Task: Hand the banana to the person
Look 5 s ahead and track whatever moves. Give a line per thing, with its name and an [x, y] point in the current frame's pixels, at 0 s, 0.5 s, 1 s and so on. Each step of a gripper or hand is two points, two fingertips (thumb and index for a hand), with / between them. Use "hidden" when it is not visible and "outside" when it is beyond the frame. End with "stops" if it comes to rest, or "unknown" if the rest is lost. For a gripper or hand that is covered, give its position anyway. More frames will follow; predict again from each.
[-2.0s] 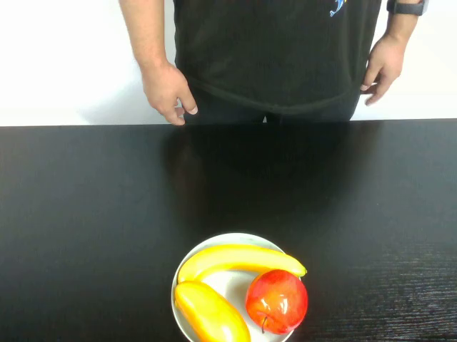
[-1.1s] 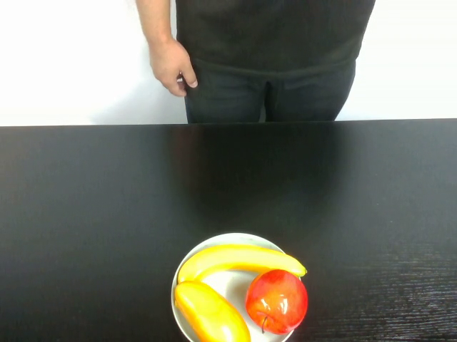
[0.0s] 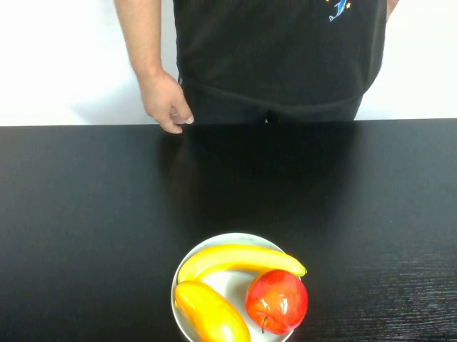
yellow banana: [233, 261] [233, 261] [233, 261] [233, 261] [233, 261] [233, 261] [233, 261] [233, 263] [232, 269] [227, 245] [201, 198]
red apple: [276, 301] [276, 301] [276, 301] [276, 301] [276, 301] [277, 301] [278, 301] [277, 302] [276, 307] [279, 297] [280, 288]
hand on the left: [190, 120]/[179, 132] [187, 120]/[177, 131] [185, 120]/[175, 131] [183, 119]/[174, 129] [183, 114]/[174, 124] [184, 109]/[174, 120] [185, 110]/[177, 119] [185, 112]/[177, 121] [184, 113]/[176, 121] [179, 114]/[172, 125] [173, 139]/[183, 158]
hand on the right: outside outside outside outside outside [390, 79]/[386, 90] [375, 87]/[372, 98] [372, 81]/[371, 93] [373, 79]/[372, 94] [376, 75]/[374, 91] [385, 63]/[382, 80]
robot's left gripper: outside [1, 302]/[1, 302] [62, 245]/[62, 245] [177, 267]/[177, 267] [219, 259]/[219, 259] [240, 250]/[245, 285] [237, 243]/[237, 279] [234, 248]/[233, 282] [233, 260]/[233, 279] [235, 231]/[237, 250] [193, 189]/[201, 211]

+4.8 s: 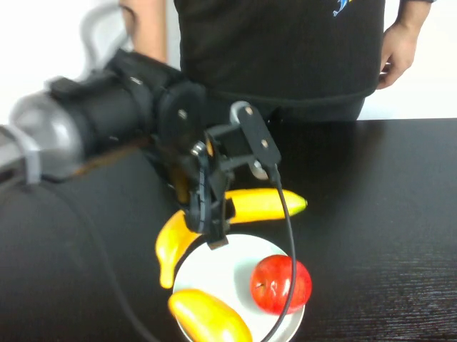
yellow banana: [217, 216] [178, 171] [205, 141] [210, 139] [206, 141] [203, 142] [201, 140] stops
red apple: [281, 284] [279, 294] [277, 305] stops
hand on the left: [171, 118]/[166, 133] [175, 172]/[208, 196] [171, 180]/[211, 202] [157, 174]/[206, 199] [145, 164]/[198, 187] [137, 153]/[192, 173] [149, 146]/[191, 156] [161, 138]/[189, 139] stops
hand on the right: [378, 72]/[376, 88] [395, 49]/[392, 69] [397, 49]/[393, 70] [395, 51]/[392, 72] [394, 51]/[390, 72] [393, 52]/[389, 72] [393, 53]/[388, 74] [392, 55]/[387, 75] stops
robot's left gripper: [213, 204]/[219, 225] [162, 168]/[171, 193] [202, 116]/[207, 139] [203, 125]/[208, 146] [201, 124]/[207, 148] [194, 99]/[204, 131] [123, 110]/[123, 111] [21, 204]/[21, 204] outside outside outside

